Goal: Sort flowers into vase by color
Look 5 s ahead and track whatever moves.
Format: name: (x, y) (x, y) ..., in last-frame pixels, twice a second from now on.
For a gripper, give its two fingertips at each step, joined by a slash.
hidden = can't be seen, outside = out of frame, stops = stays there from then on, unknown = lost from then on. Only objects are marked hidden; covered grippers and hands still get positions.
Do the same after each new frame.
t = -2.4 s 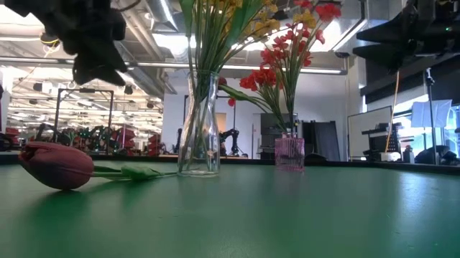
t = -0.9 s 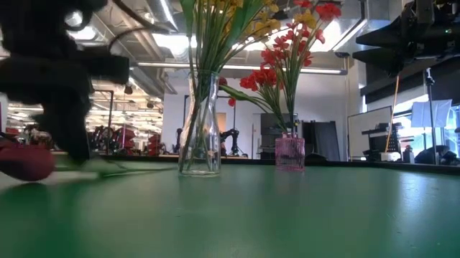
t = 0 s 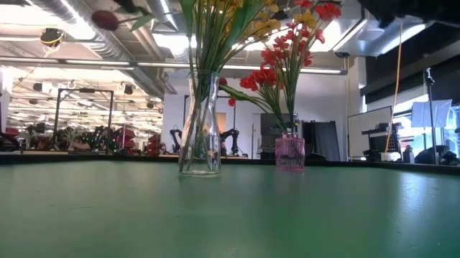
dark red tulip: (135, 19) hidden hidden hidden hidden hidden hidden hidden (306, 27) (310, 43) (305, 53)
robot's left gripper: (132, 12)/(132, 12) outside outside outside outside outside outside outside outside (171, 3)/outside (174, 23)/(174, 16)
robot's right gripper: outside outside outside outside (241, 4)/outside (244, 7)/(244, 7) (248, 11)/(249, 10) outside (303, 19)/(303, 19) (311, 56)/(311, 56) (303, 64)/(303, 64)

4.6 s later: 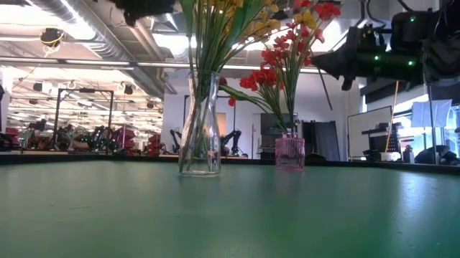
dark red tulip: (311, 47) (303, 54) (303, 54) (336, 43) (347, 49) (346, 38) (322, 47) (294, 62) (280, 74) (273, 82) (271, 86)
robot's left gripper: (173, 7)/(173, 1) (174, 23)/(174, 16) (173, 25)/(173, 17) (173, 26)/(173, 19) (172, 28)/(173, 21) (179, 42)/(180, 36) stops
robot's right gripper: (310, 60)/(310, 60) (299, 70)/(299, 70) (297, 55)/(297, 55) (343, 53)/(343, 53) (353, 69)/(353, 69) (348, 52)/(348, 52) (330, 54)/(330, 54) (295, 76)/(295, 76) (274, 83)/(274, 83) (272, 84)/(272, 84) (267, 83)/(267, 83)

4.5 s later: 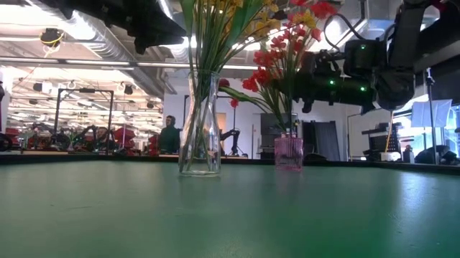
dark red tulip: (273, 82) (271, 86) (270, 90) (272, 93) (278, 95) (283, 93) (287, 94) (285, 100) stops
pink glass vase with red flowers: (289, 153) (289, 153) (288, 153) (292, 153) (299, 153) stops
robot's left gripper: (183, 40)/(184, 34) (183, 42)/(184, 36) (183, 42)/(184, 36) (183, 42)/(184, 36) (182, 43)/(184, 36) (182, 43)/(184, 36) (182, 43)/(184, 36) (182, 43)/(184, 36) (171, 19)/(172, 12) (146, 24)/(147, 19) (139, 34)/(139, 34)
robot's right gripper: (272, 84)/(272, 84) (267, 83)/(267, 83) (266, 87)/(266, 87) (273, 97)/(273, 97) (280, 98)/(280, 98) (286, 94)/(286, 98) (290, 92)/(290, 98) (300, 86)/(301, 93) (316, 79)/(319, 84) (337, 67)/(339, 71) (361, 48)/(361, 48)

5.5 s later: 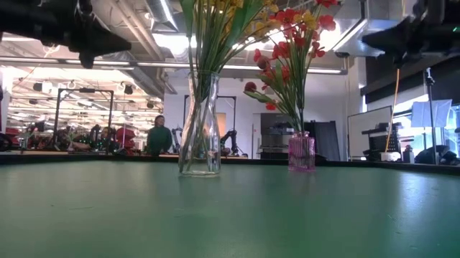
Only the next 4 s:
robot's left gripper: (131, 46)/(131, 46) (132, 48)/(132, 48) (133, 81)/(133, 81) (133, 84)/(133, 84) stops
robot's right gripper: (363, 38)/(363, 38) (352, 71)/(352, 71) (352, 80)/(352, 80) (351, 84)/(351, 84) stops

